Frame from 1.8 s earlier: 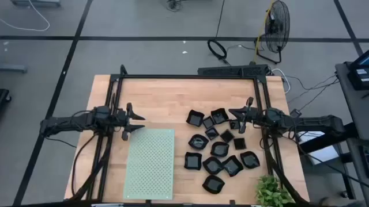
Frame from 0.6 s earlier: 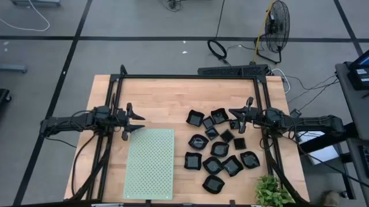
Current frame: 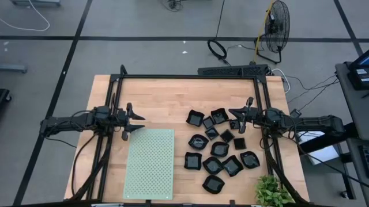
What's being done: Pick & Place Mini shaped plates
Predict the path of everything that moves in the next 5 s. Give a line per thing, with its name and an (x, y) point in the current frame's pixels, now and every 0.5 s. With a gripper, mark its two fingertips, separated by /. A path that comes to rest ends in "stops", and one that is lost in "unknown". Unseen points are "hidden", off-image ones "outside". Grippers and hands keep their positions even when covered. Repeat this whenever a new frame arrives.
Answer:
robot's right gripper: (228, 113)/(228, 113) (228, 113)/(228, 113) (228, 113)/(228, 113) (228, 113)/(228, 113) (228, 113)/(228, 113) (228, 113)/(228, 113) (228, 113)/(228, 113) (230, 107)/(230, 106) (230, 105)/(231, 102) (242, 116)/(248, 112) (241, 122)/(246, 119)

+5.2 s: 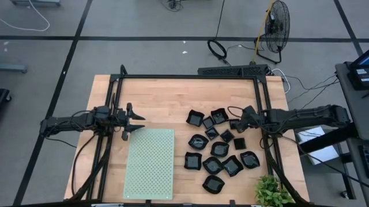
small black square plate: (235, 124) (235, 124) (236, 124) (234, 125) (231, 124) (227, 121) (223, 119) (222, 123) (221, 127) (216, 121) (206, 111)
robot's left gripper: (145, 120)/(145, 126) (145, 120)/(145, 126) (145, 120)/(145, 126) (145, 120)/(145, 126) (145, 120)/(145, 126) (145, 120)/(145, 126) (145, 120)/(145, 126) (145, 120)/(145, 126) (145, 116)/(144, 123) (139, 110)/(138, 117) (143, 111)/(143, 118)
robot's right gripper: (238, 123)/(243, 120) (239, 124)/(243, 122) (239, 124)/(240, 123) (237, 122)/(237, 122) (234, 121)/(234, 121) (227, 116)/(227, 116) (225, 113)/(225, 113) (224, 119)/(224, 119) (223, 123)/(223, 123) (217, 112)/(217, 112) (213, 108)/(213, 108)

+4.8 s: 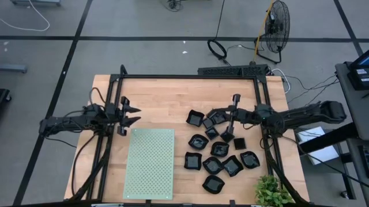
small black square plate: (211, 114) (199, 106) (189, 101) (188, 100) (188, 100) (188, 100) (180, 105) (163, 118) (143, 152) (135, 175) (138, 181)
robot's left gripper: (142, 111)/(141, 118) (148, 109)/(148, 116) (161, 103)/(162, 109) (180, 103)/(182, 110) (182, 98)/(184, 105) (182, 100)/(182, 100) (178, 101)/(178, 101) (157, 117)/(157, 117) (137, 149)/(137, 149) (134, 172)/(134, 172) (136, 173)/(135, 175)
robot's right gripper: (214, 109)/(214, 109) (203, 103)/(203, 103) (191, 98)/(191, 98) (192, 97)/(192, 97) (192, 97)/(192, 97) (192, 97)/(192, 97) (191, 101)/(195, 95) stops

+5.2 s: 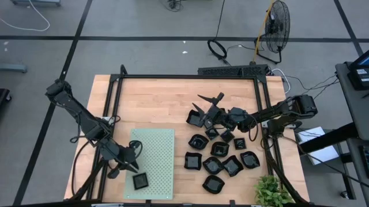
small black square plate: (240, 144) (240, 144) (240, 144) (240, 144) (240, 144) (240, 144) (240, 144) (240, 145) (237, 142) (223, 127) (208, 112)
robot's left gripper: (139, 170)/(137, 173) (145, 148)/(143, 153) (146, 125)/(145, 129) (153, 117)/(153, 121) (153, 109)/(153, 113) stops
robot's right gripper: (192, 102)/(197, 95) (193, 108)/(197, 100) (218, 108)/(223, 102) (242, 126)/(248, 122) (244, 140)/(251, 137) (243, 143)/(249, 140) (244, 143)/(248, 141) (244, 142)/(244, 142) (243, 141)/(243, 141) (232, 132)/(232, 132) (212, 114)/(212, 114)

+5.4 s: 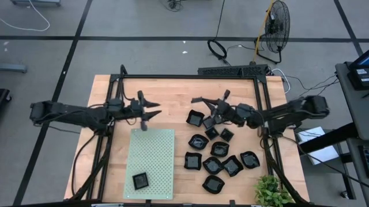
small black square plate: (197, 100) (195, 99) (193, 98) (191, 97) (187, 99) (172, 125) (155, 157) (141, 183) stops
robot's left gripper: (161, 104)/(162, 110) (180, 93)/(184, 102) (185, 93)/(188, 100) (185, 94)/(187, 99) (182, 97)/(182, 97) (157, 122)/(157, 122) (136, 167)/(136, 167) (139, 177)/(139, 177) (140, 175)/(140, 177) (137, 176)/(136, 179) (146, 155)/(145, 159)
robot's right gripper: (202, 98)/(202, 98) (198, 94)/(198, 94) (198, 95)/(198, 95) (198, 98)/(198, 98) (194, 103)/(196, 99) (192, 108)/(195, 102) stops

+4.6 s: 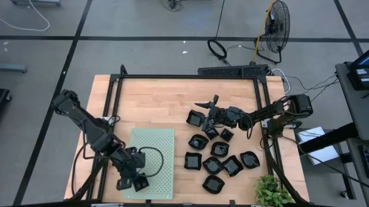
robot's left gripper: (137, 175)/(136, 179) (149, 152)/(148, 156) (154, 132)/(153, 135) (150, 119)/(149, 122) stops
robot's right gripper: (192, 110)/(194, 104) (192, 111)/(194, 106) (203, 117)/(205, 112) (229, 123)/(233, 119) (230, 131)/(233, 127) (228, 133)/(231, 129) (226, 134)/(229, 130) (225, 136)/(228, 132) (226, 133)/(229, 129) (227, 131)/(229, 127) (225, 131)/(227, 126)

